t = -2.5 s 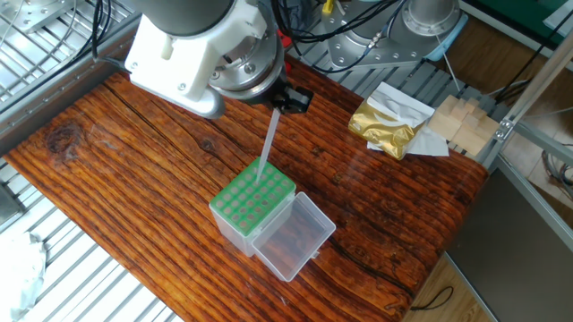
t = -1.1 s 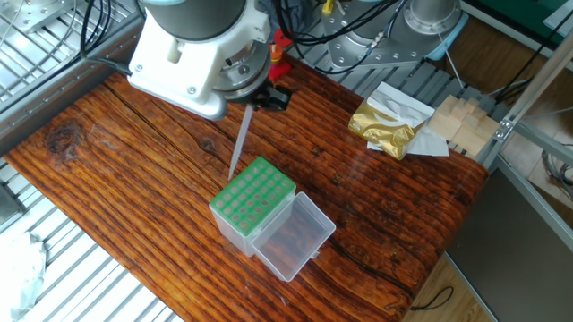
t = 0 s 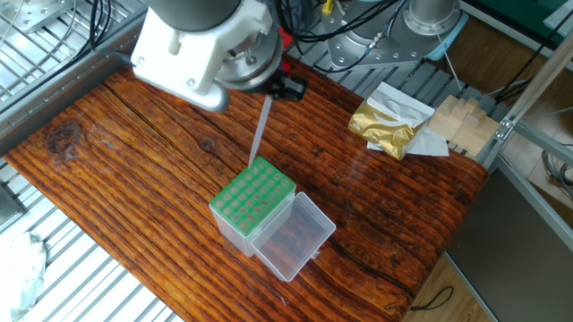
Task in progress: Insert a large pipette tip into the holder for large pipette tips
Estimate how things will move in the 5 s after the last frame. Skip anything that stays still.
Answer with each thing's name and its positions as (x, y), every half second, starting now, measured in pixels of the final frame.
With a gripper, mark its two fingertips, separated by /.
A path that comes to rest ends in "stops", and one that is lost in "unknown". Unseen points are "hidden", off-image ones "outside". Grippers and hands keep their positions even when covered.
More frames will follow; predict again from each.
large translucent pipette tip: (261, 125) (271, 120) (284, 114) (283, 116) (278, 118) (276, 119) (271, 121) (266, 123) (267, 128) (269, 132) (273, 134)
gripper: (271, 89)/(270, 89) (282, 77)/(281, 77) (293, 74)/(292, 74) (292, 78)/(291, 77) (287, 80)/(286, 80) (285, 82)/(284, 82) (282, 82)/(282, 81) (277, 86)/(276, 85) (276, 89)/(275, 89) (279, 93)/(279, 93) (284, 99)/(284, 99)

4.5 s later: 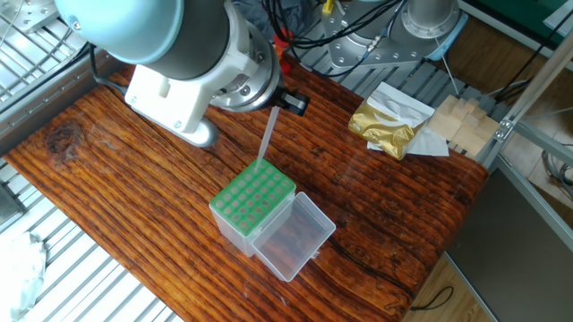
large translucent pipette tip: (269, 132) (273, 134) (278, 137) (278, 137) (280, 133) (277, 131) (274, 129) (275, 131) (278, 137) (283, 138) (285, 135)
gripper: (280, 94)/(279, 93) (285, 99)/(284, 99) (289, 101)/(288, 100) (289, 101)/(289, 101) (290, 98)/(290, 97) (287, 96)/(287, 96) (286, 90)/(286, 90) (289, 96)/(288, 95) (289, 102)/(288, 102) (296, 103)/(296, 102) (297, 100)/(297, 99)

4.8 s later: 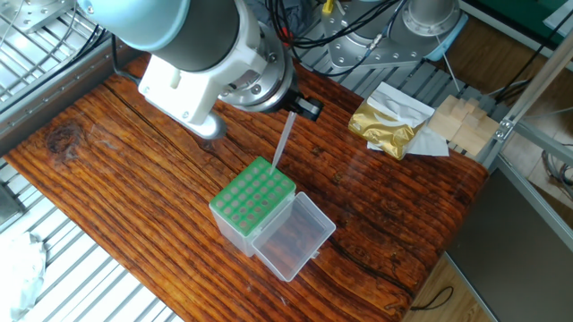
large translucent pipette tip: (285, 136) (285, 133) (283, 133) (281, 133) (279, 134) (278, 135) (278, 135) (281, 126) (289, 112) (304, 96) (320, 91)
gripper: (297, 101)/(296, 101) (297, 99)/(296, 98) (296, 98)/(295, 97) (294, 97)/(294, 97) (293, 98)/(293, 98) (292, 100)/(291, 99) (290, 101)/(289, 100) (290, 94)/(289, 94) (296, 80)/(295, 80) (311, 59)/(310, 59) (330, 49)/(329, 49)

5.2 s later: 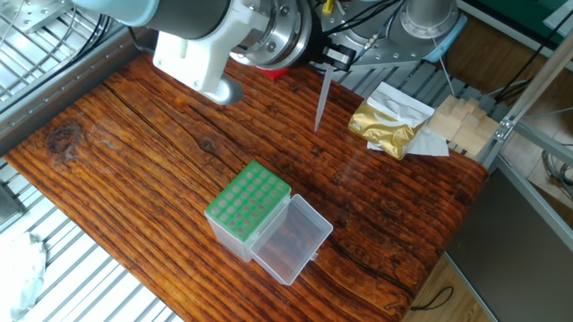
large translucent pipette tip: (324, 92) (326, 91) (313, 92) (300, 92) (289, 92) (253, 100) (218, 108) (191, 103) (159, 83) (138, 66) (140, 64)
gripper: (333, 49)/(333, 49) (335, 47)/(335, 47) (320, 55)/(320, 55) (305, 63)/(305, 63) (300, 51)/(299, 51) (276, 63)/(275, 63) (235, 64)/(234, 64) (183, 57)/(183, 57) (144, 38)/(143, 38) (129, 18)/(129, 18) (132, 16)/(131, 16)

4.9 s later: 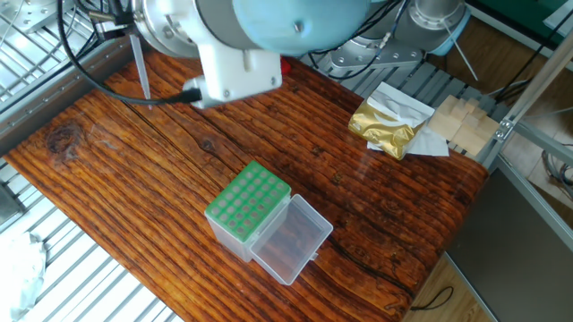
large translucent pipette tip: (140, 63) (140, 70) (152, 83) (167, 103) (183, 111) (195, 112) (206, 124) (215, 130) (218, 135) (217, 142) (217, 148)
gripper: (132, 15)/(131, 15) (132, 18)/(131, 18) (146, 30)/(146, 30) (166, 49)/(165, 49) (186, 63)/(185, 63) (199, 67)/(198, 67) (211, 77)/(211, 78) (214, 88)/(214, 88) (218, 76)/(217, 76) (199, 79)/(198, 79) (205, 121)/(205, 121)

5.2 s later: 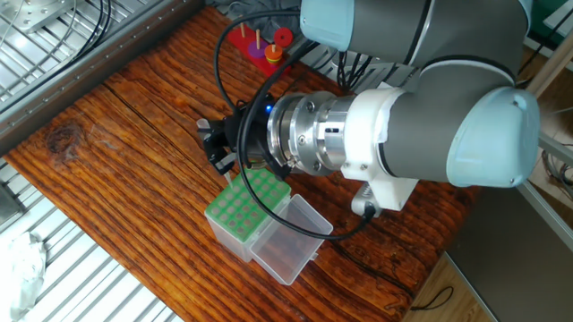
large translucent pipette tip: (217, 151) (218, 150) (220, 143) (221, 139) (222, 139) (223, 140) (225, 141) (233, 142) (241, 143) stops
gripper: (207, 125)/(207, 126) (205, 120)/(204, 121) (206, 112)/(205, 113) (207, 105)/(207, 106) (203, 108)/(203, 108) (208, 111)/(207, 112) (214, 106)/(214, 107) (225, 107)/(225, 107) (231, 109)/(230, 110) stops

